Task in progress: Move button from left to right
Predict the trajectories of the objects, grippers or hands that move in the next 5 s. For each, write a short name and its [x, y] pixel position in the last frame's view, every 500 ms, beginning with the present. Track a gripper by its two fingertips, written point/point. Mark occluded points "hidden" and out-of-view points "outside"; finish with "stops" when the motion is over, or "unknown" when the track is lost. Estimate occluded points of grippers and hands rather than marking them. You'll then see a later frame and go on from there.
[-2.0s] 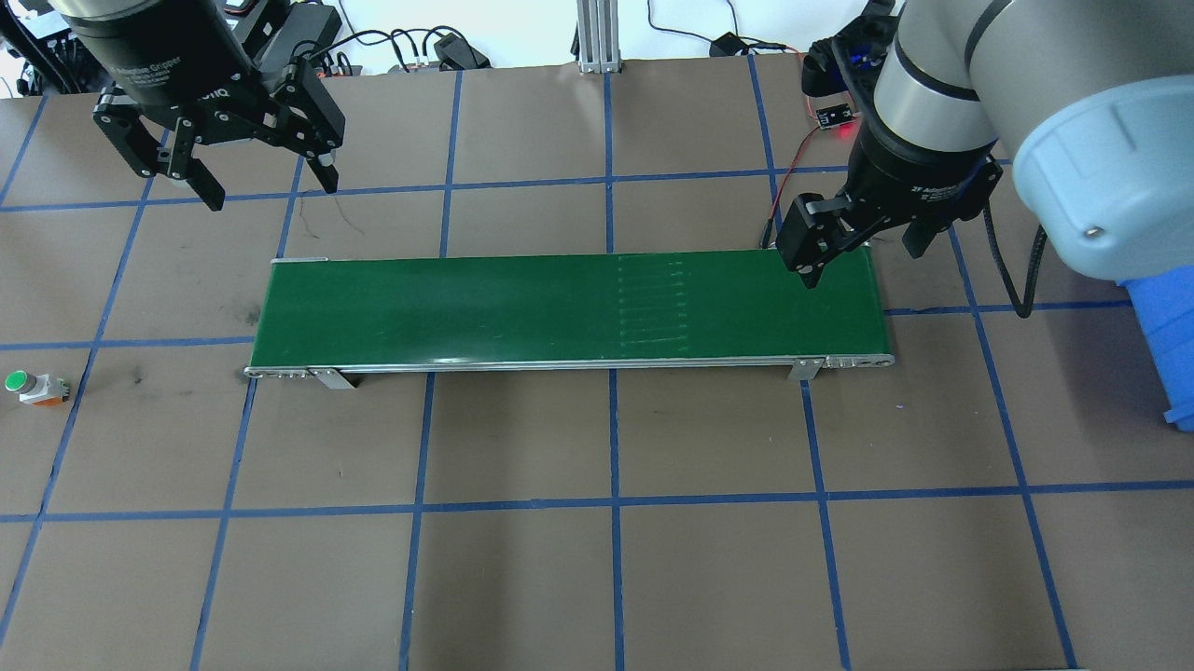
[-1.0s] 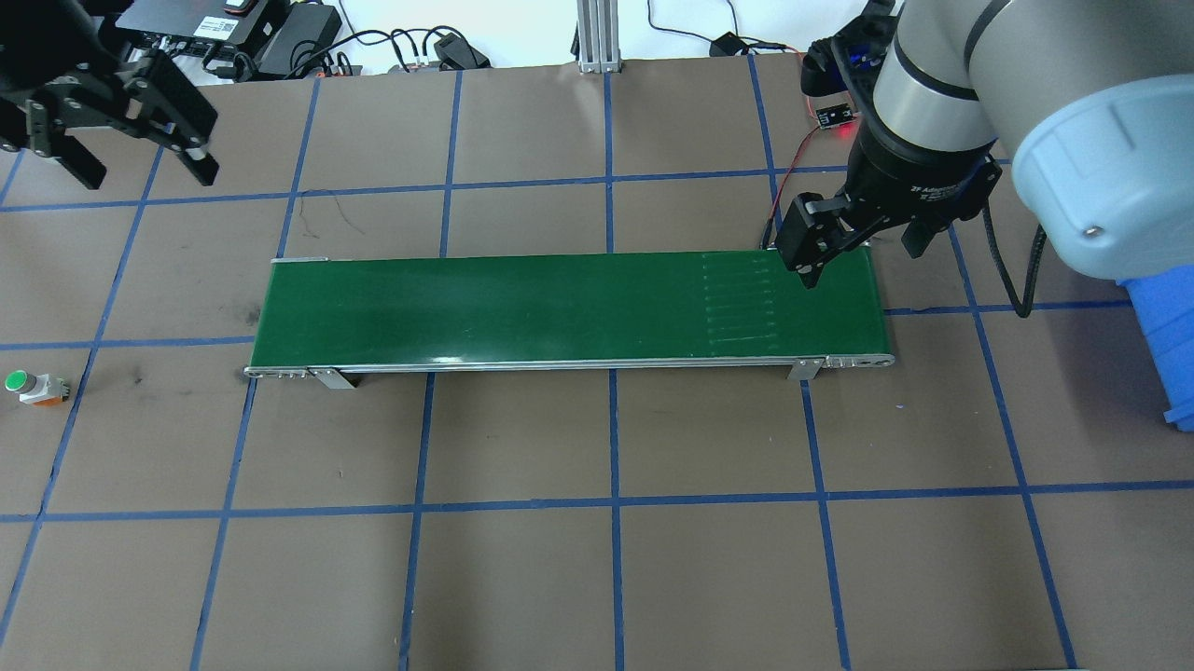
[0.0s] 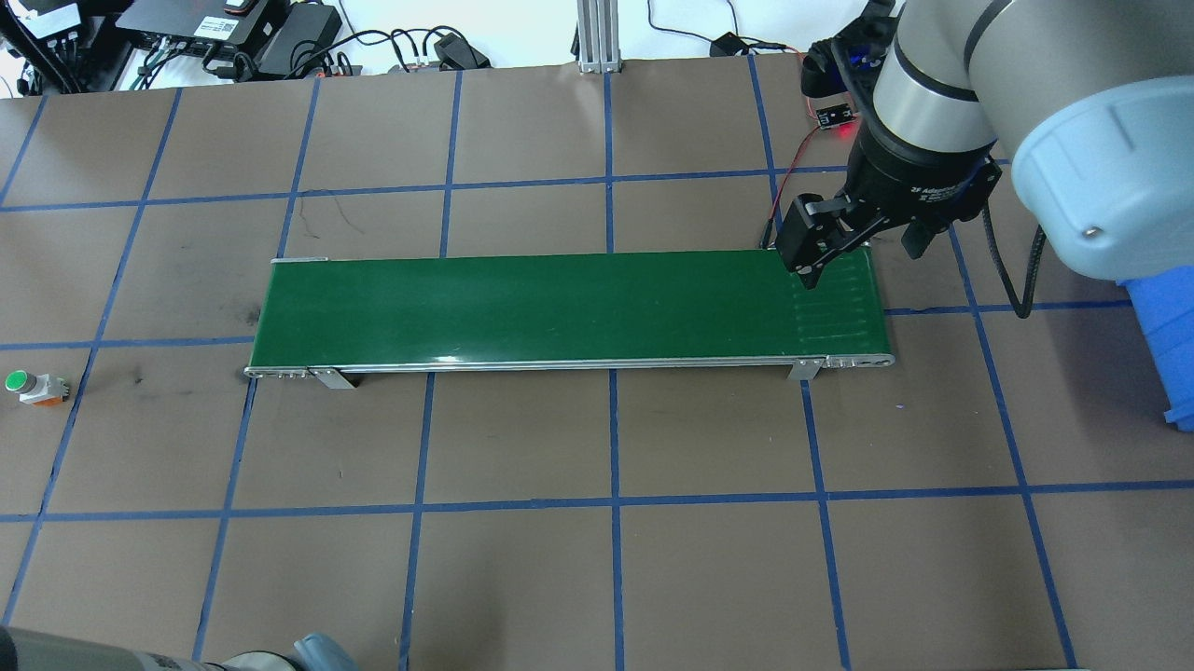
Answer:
green-capped push button: [39, 388] [39, 388] [39, 388] [39, 388] [39, 388] [39, 388] [40, 388] [39, 387] [20, 375] [43, 310] [147, 259]
robot's left gripper: outside outside outside outside/[8, 369] outside/[32, 369] outside/[50, 379] [20, 394]/[51, 389] [36, 394]/[37, 394] [18, 385]/[18, 385] [44, 317]/[44, 317] [159, 257]/[159, 257]

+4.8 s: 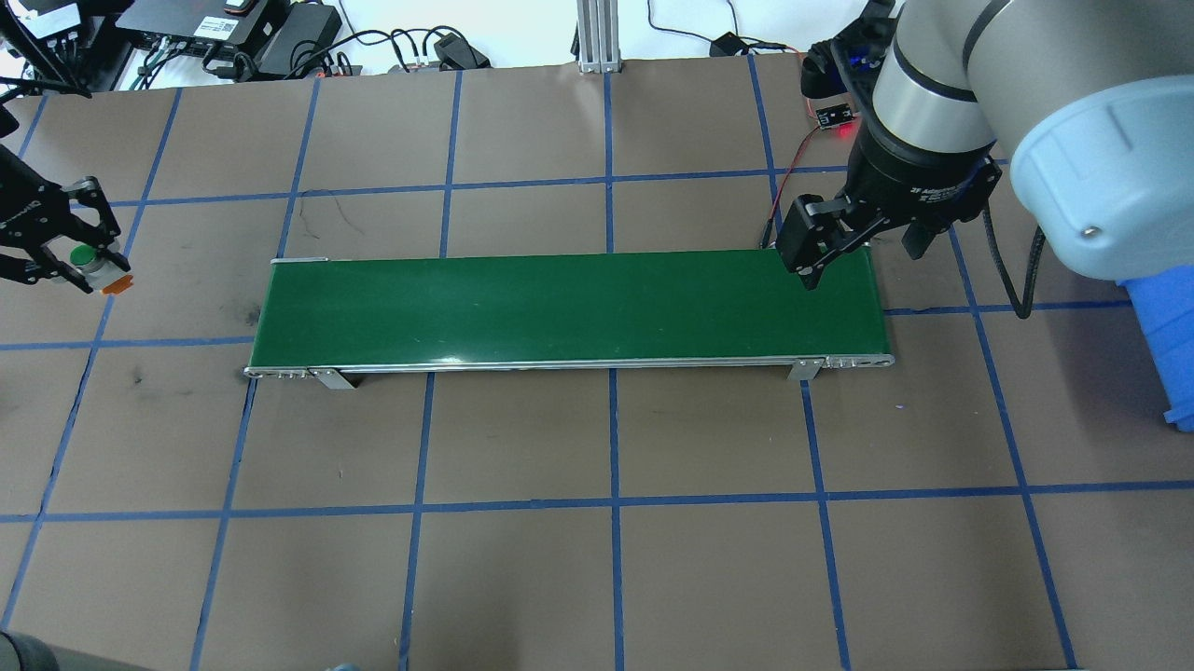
green-capped push button: [101, 270] [223, 241] [278, 269] [295, 283] [296, 285] [296, 289] [307, 297] [340, 299] [383, 298] [429, 297] [473, 296]
robot's left gripper: [109, 275]/[109, 275] [233, 248]/[233, 248] [287, 274]/[287, 274] [304, 290]/[305, 290] [305, 292]/[307, 288] [299, 301]/[306, 288] [283, 329]/[316, 270] [263, 326]/[298, 267] [252, 325]/[291, 268] [193, 278]/[255, 229] [182, 169]/[273, 125]
robot's right gripper: [809, 280]/[908, 252] [813, 280]/[913, 251] [813, 280]/[913, 251] [813, 280]/[912, 252] [813, 281]/[912, 252] [812, 280]/[912, 252] [813, 281]/[912, 252] [812, 281]/[912, 252] [812, 278]/[911, 249] [802, 253]/[900, 225] [778, 256]/[865, 233]

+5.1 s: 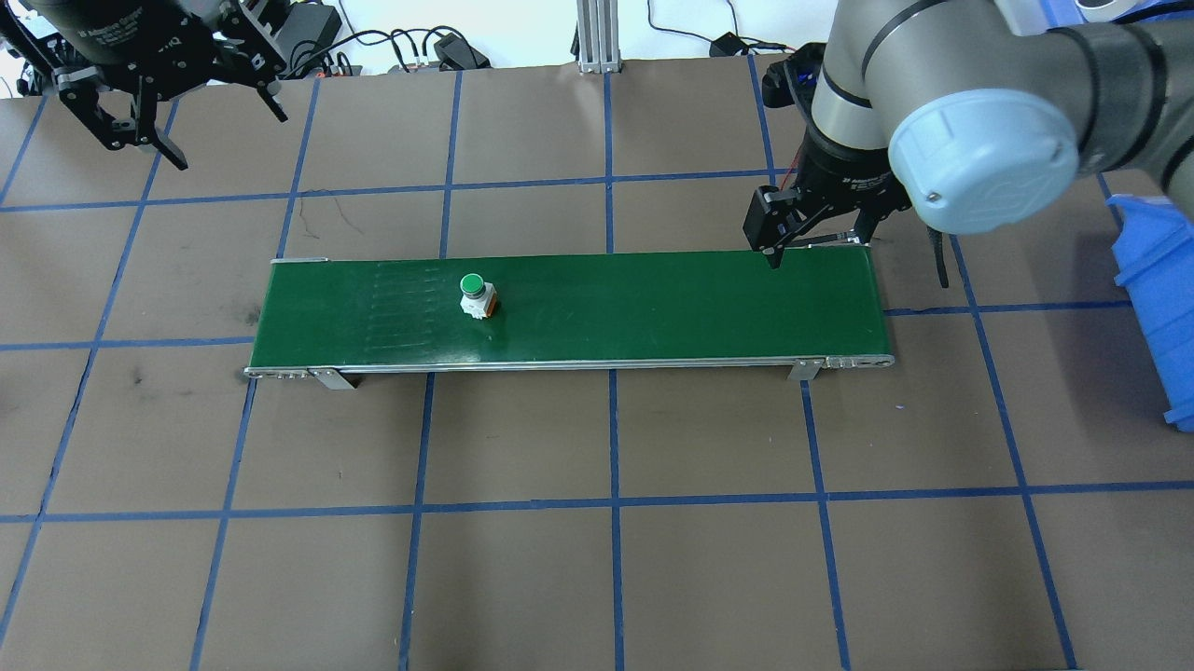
green-capped push button: [478, 296] [519, 294] [559, 293] [601, 293] [643, 292] [686, 290] [725, 289] [753, 291] [839, 246] [1022, 194] hidden
robot's left gripper: [188, 162]/[281, 119] [240, 128]/[340, 90] [270, 146]/[368, 115] [265, 153]/[364, 124] [254, 155]/[355, 132] stops
robot's right gripper: [774, 259]/[859, 237] [749, 258]/[823, 239] [738, 251]/[812, 236] [703, 240]/[778, 245] [678, 236]/[752, 251] [672, 255]/[743, 271] [707, 283]/[714, 284] [743, 293]/[743, 293] [830, 241]/[830, 241] [1027, 193]/[1027, 193] outside

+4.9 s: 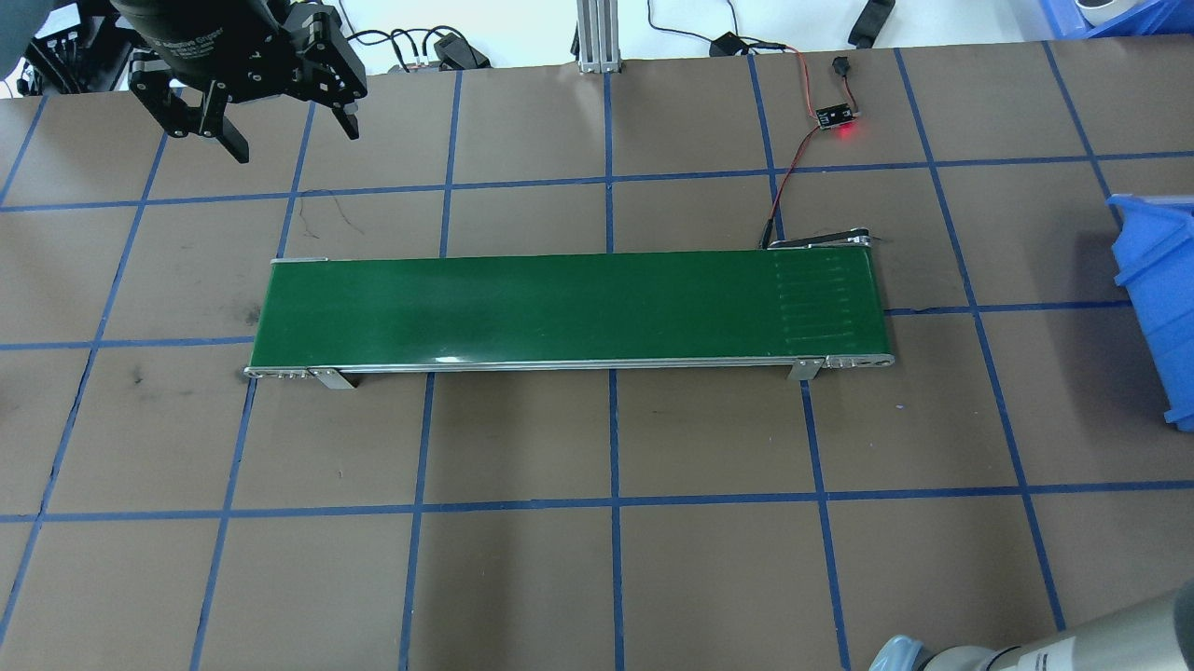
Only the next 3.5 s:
robot's right gripper: outside outside outside outside outside [1073, 217]/[1166, 181] [851, 227]/[955, 204] [805, 208]/[907, 189]

